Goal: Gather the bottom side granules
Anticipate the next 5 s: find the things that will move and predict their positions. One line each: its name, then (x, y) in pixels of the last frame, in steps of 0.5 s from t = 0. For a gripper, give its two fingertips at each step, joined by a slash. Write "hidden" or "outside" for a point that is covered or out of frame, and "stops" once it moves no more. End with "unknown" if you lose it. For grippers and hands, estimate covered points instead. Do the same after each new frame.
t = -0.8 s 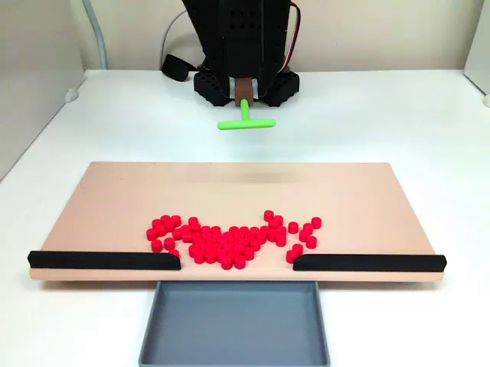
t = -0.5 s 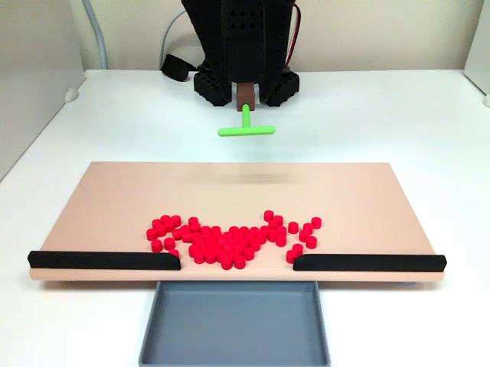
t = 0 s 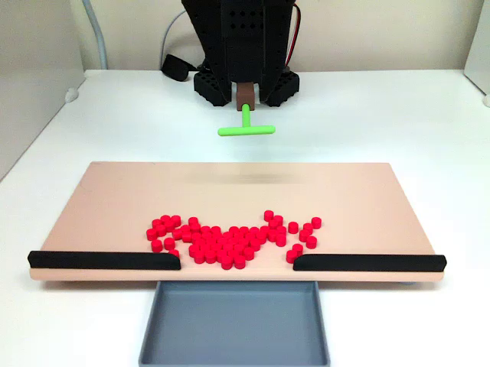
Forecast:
green T-shaped scraper with brown handle: (246, 113) (249, 112) (249, 113) (250, 116) (258, 124) (265, 144) (268, 165) (271, 182) (276, 189) (281, 200) (283, 204)
red granule: (269, 216) (269, 216) (269, 216) (269, 216) (269, 216) (269, 216) (269, 216) (269, 216) (269, 216) (268, 229) (270, 235)
red granule: (278, 221) (278, 221) (278, 221) (278, 221) (278, 221) (278, 221) (278, 221) (278, 221) (278, 221) (283, 229) (285, 235)
red granule: (273, 226) (273, 226) (273, 226) (273, 226) (273, 226) (273, 226) (273, 226) (273, 226) (273, 226) (276, 232) (278, 239)
red granule: (281, 232) (281, 232) (281, 232) (281, 232) (281, 232) (281, 232) (281, 232) (281, 232) (281, 232) (286, 236) (291, 240)
gripper: (234, 99)/(245, 99) (237, 99)/(248, 99) (237, 99)/(248, 99) (237, 101)/(249, 101) (245, 108)/(255, 108) (254, 133)/(265, 133) (259, 159)/(270, 159) (262, 173)/(272, 174) (268, 185)/(279, 185) (271, 197)/(282, 197) (269, 202)/(280, 202)

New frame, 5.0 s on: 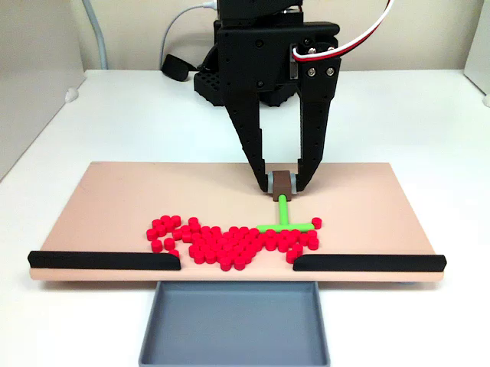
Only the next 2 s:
green T-shaped scraper with brown handle: (283, 204) (265, 167) (247, 130) (229, 128) (229, 132)
gripper: (269, 202)/(280, 202) (261, 180)/(272, 181) (237, 118)/(249, 119) (215, 115)/(226, 116) (219, 121)/(230, 122)

